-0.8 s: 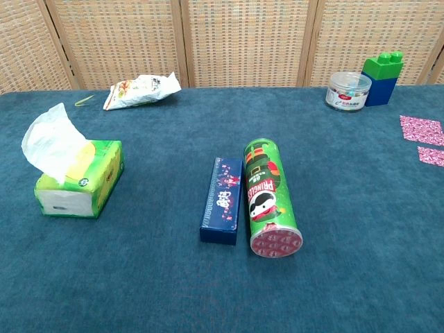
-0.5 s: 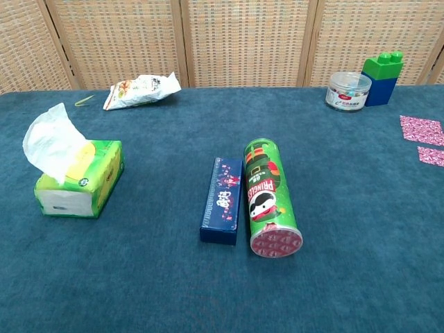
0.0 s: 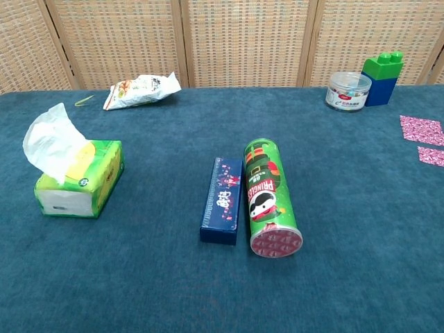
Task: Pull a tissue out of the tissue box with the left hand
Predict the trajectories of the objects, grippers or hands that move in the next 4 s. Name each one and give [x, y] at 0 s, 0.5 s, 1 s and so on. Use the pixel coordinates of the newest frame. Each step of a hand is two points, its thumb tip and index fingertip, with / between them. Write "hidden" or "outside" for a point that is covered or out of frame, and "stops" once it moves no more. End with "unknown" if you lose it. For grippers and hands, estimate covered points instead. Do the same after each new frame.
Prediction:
white tissue: [55, 142] [55, 142] [59, 143] [63, 142] [39, 80] [21, 47] [9, 130] [11, 183] [14, 199]
left five-fingered robot hand: outside [17, 157]/[80, 96] [40, 153]/[88, 130] [52, 145]/[64, 136] outside outside outside outside outside

